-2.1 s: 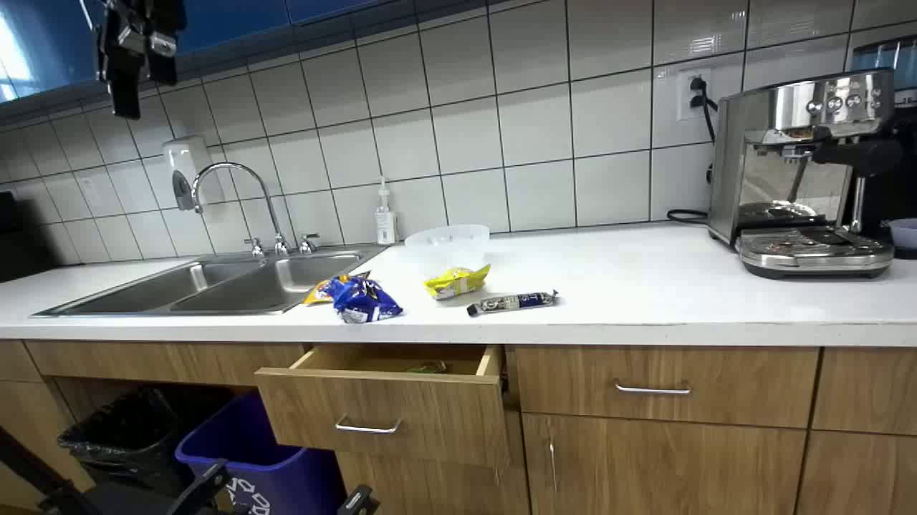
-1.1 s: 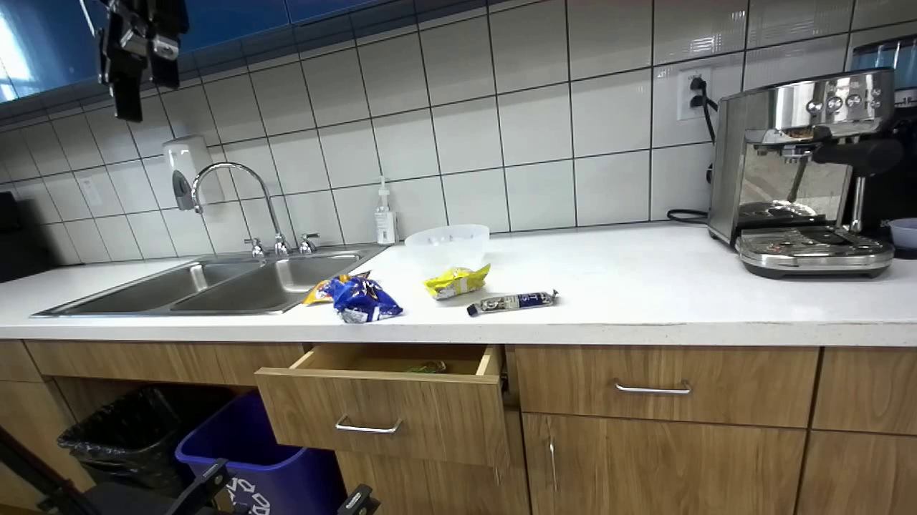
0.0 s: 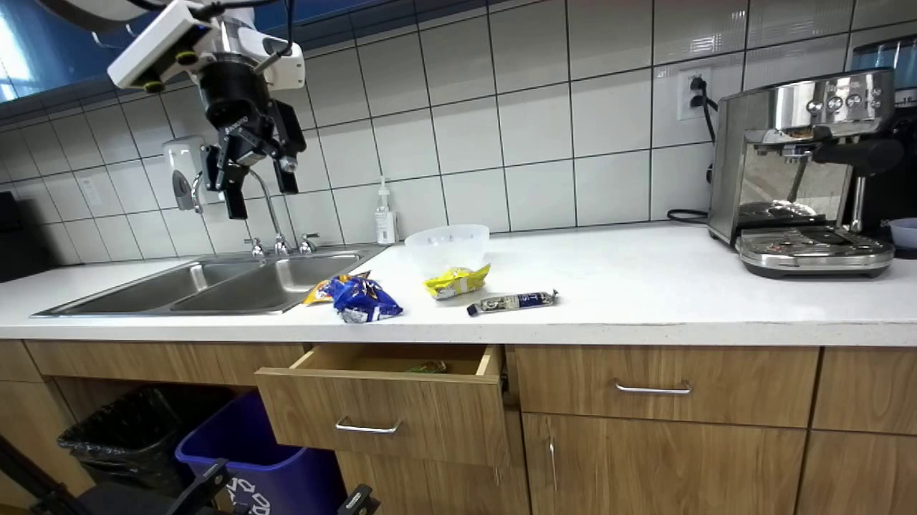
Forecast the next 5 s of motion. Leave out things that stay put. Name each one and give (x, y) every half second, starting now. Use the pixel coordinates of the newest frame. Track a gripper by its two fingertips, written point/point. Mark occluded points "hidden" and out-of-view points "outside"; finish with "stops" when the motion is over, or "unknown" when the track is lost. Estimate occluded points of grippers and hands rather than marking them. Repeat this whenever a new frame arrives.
gripper: (292, 193)/(242, 217) (341, 229)/(291, 252) (355, 246)/(304, 271) (355, 246)/(304, 270) (356, 248)/(305, 272) (370, 277)/(322, 294) (382, 310)/(335, 321) (389, 331)/(342, 341) (390, 332)/(344, 342) (390, 346)/(343, 356) (393, 359)/(347, 367)

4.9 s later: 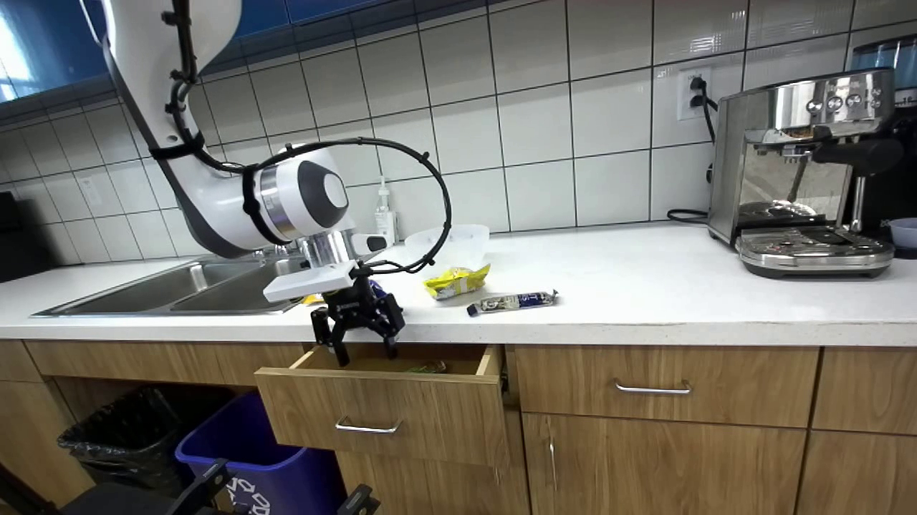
wooden drawer with metal handle: (388, 401) (388, 401) (388, 401) (387, 402) (386, 403) (380, 410) (370, 422) (364, 428) stops
green snack bar: (418, 373) (418, 373) (418, 373) (417, 375) (416, 376) (409, 386) (398, 403) (393, 411) stops
gripper: (392, 358)/(346, 366) (392, 362)/(347, 368) (393, 371)/(349, 374) (392, 373)/(348, 375) (389, 378)/(345, 378) (381, 390)/(336, 389) (365, 412)/(317, 411) (356, 423)/(307, 422) (355, 403)/(307, 403) (356, 362)/(309, 362) (364, 319)/(319, 321)

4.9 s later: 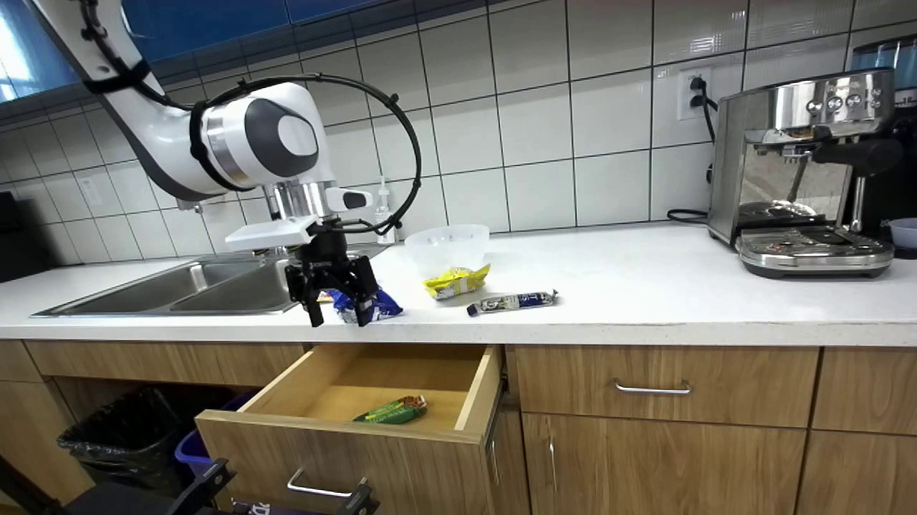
gripper: (364, 324)/(319, 326) (361, 288)/(317, 293) (372, 273)/(328, 279) (378, 268)/(334, 277) (378, 267)/(334, 276) (379, 269)/(335, 277) (379, 269)/(336, 277) (379, 270)/(336, 277) (380, 266)/(337, 273) (382, 265)/(340, 269) (386, 271)/(345, 276)

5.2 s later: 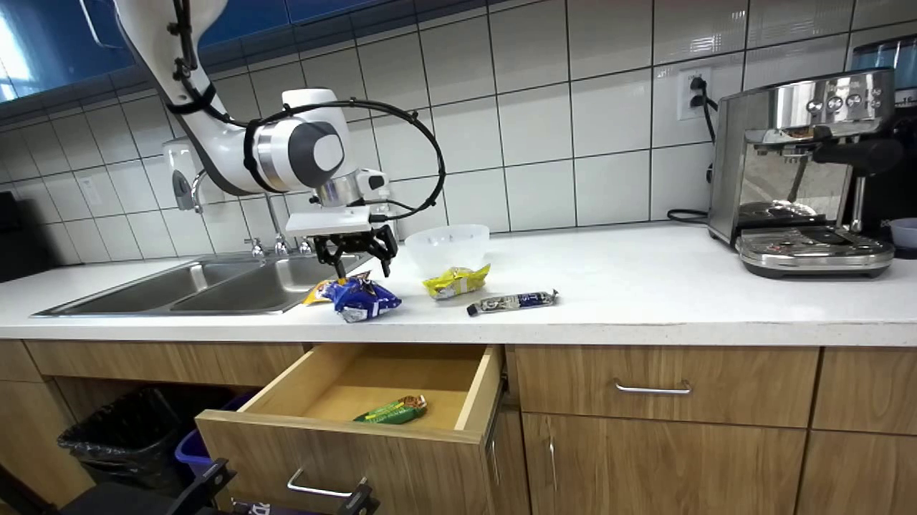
blue chip bag: (362, 299) (371, 298) (374, 301) (370, 309) (364, 362) (366, 377) stops
gripper: (387, 275)/(345, 280) (392, 283)/(350, 287) (395, 288)/(352, 293) (391, 292)/(345, 296) (381, 303)/(333, 306) (371, 308)/(321, 312) (374, 302)/(324, 305) (381, 283)/(332, 286) (408, 258)/(361, 263) (440, 245)/(395, 252) (464, 247)/(421, 256)

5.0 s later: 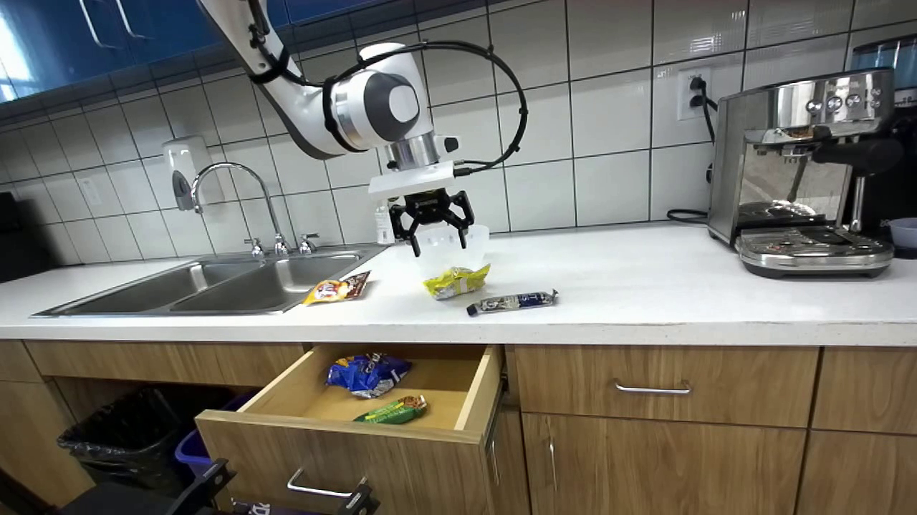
yellow chip bag: (457, 282) (457, 282) (457, 282) (456, 283) (455, 283) (446, 285) (433, 290) (423, 295) (407, 305) (390, 325) (372, 346)
gripper: (464, 247)/(421, 256) (476, 249)/(434, 258) (481, 258)/(441, 267) (480, 273)/(439, 280) (479, 279)/(438, 287) (469, 280)/(428, 288) (456, 285)/(414, 293) (444, 295)/(400, 303) (430, 307)/(383, 315) (409, 313)/(360, 322) (382, 326)/(330, 335)

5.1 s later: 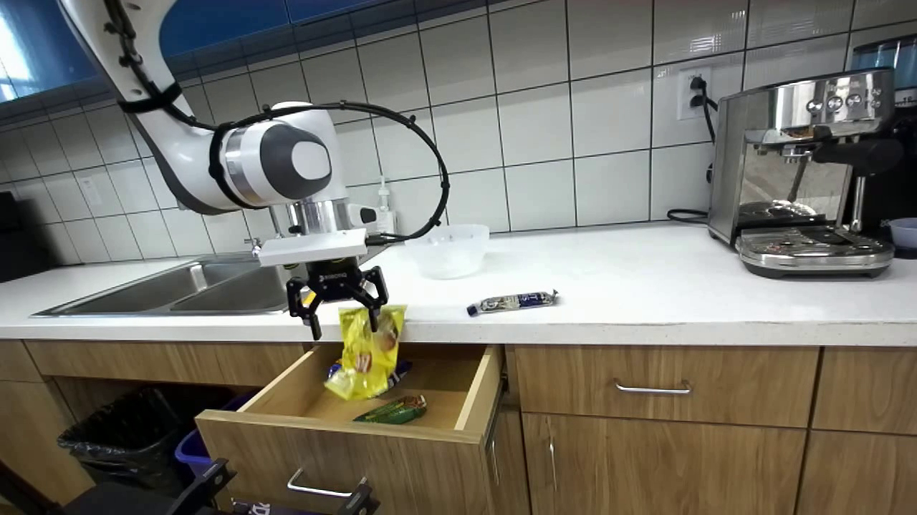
yellow chip bag: (367, 352) (378, 393) stops
gripper: (374, 330)/(321, 339) (364, 325)/(307, 335) (379, 302)/(321, 313) (380, 280)/(325, 291) (386, 265)/(336, 277) (381, 264)/(335, 276) (377, 257)/(334, 269) (380, 257)/(338, 268) (380, 257)/(338, 268) (377, 256)/(334, 266) (366, 262)/(325, 271)

